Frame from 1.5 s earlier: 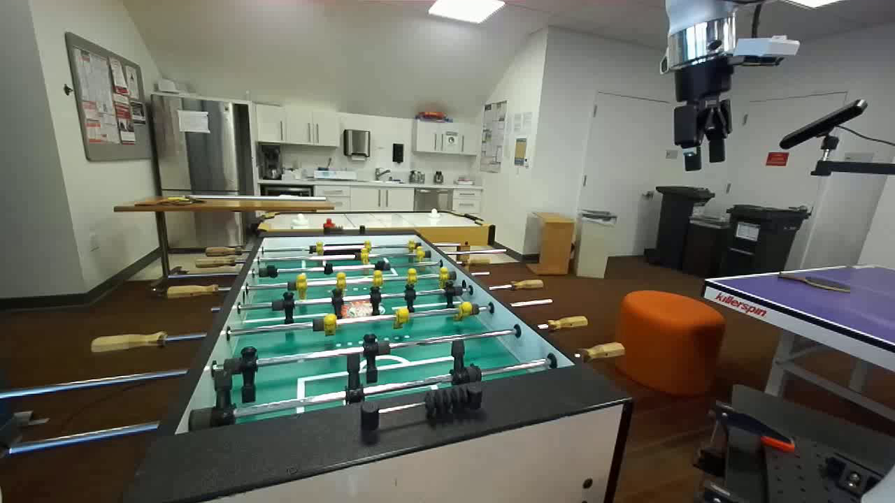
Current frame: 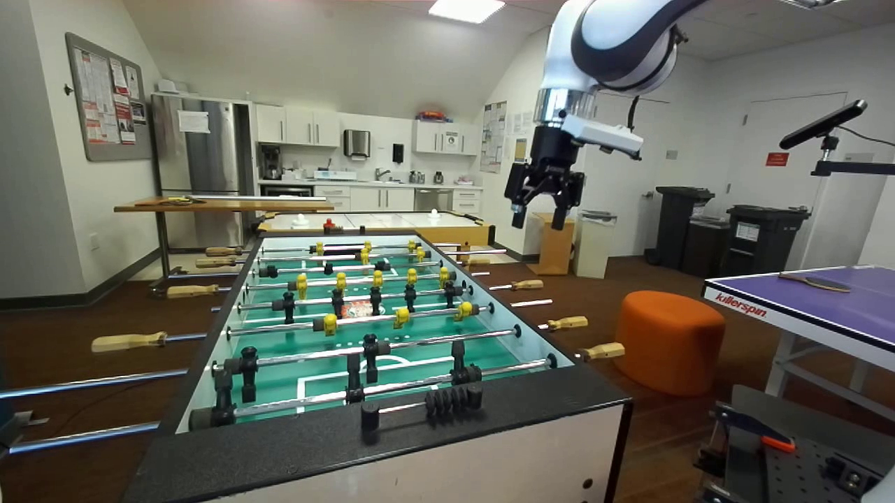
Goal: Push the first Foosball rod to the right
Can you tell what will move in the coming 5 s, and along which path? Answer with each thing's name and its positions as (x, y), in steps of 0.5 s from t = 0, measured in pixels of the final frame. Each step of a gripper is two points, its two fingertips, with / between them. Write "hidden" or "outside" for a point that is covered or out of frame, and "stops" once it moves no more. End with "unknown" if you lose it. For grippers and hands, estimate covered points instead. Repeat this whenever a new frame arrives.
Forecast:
foosball rod with three black players and wooden handle: (355, 394) (355, 394) (355, 394) (355, 394) (355, 394) (355, 394) (355, 394) (355, 394) (355, 394) (358, 394) (376, 391)
gripper: (553, 230)/(517, 228) (526, 265)/(486, 266) (524, 270)/(484, 271) (497, 309)/(453, 312) (485, 335)/(442, 339) (475, 342)/(435, 349) (472, 342)/(435, 350) (470, 346)/(433, 353) (461, 353)/(443, 356) (460, 353)/(450, 355) (474, 351)/(464, 353)

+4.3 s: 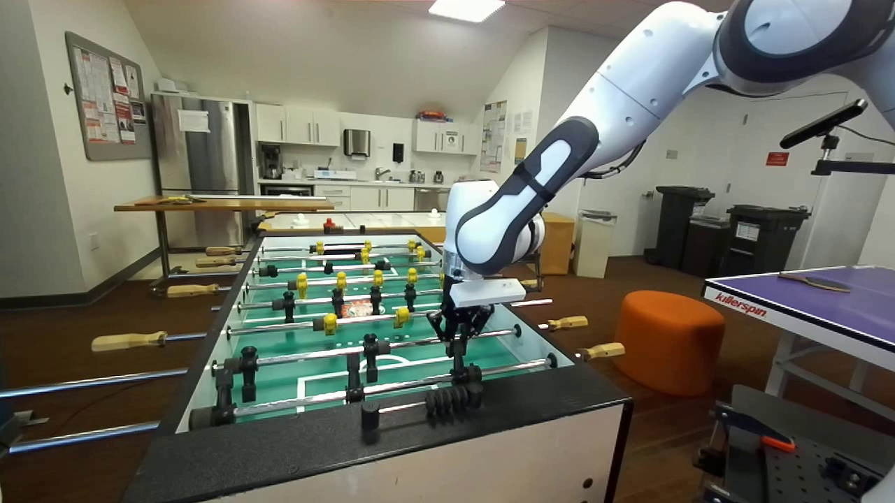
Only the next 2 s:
foosball rod with three black players and wooden handle: (355, 394) (364, 393) (404, 386) (445, 379) (453, 377)
gripper: (460, 353)/(450, 355) (467, 352)/(456, 354) (495, 348)/(485, 350) (531, 343)/(522, 345) (536, 342)/(526, 344)

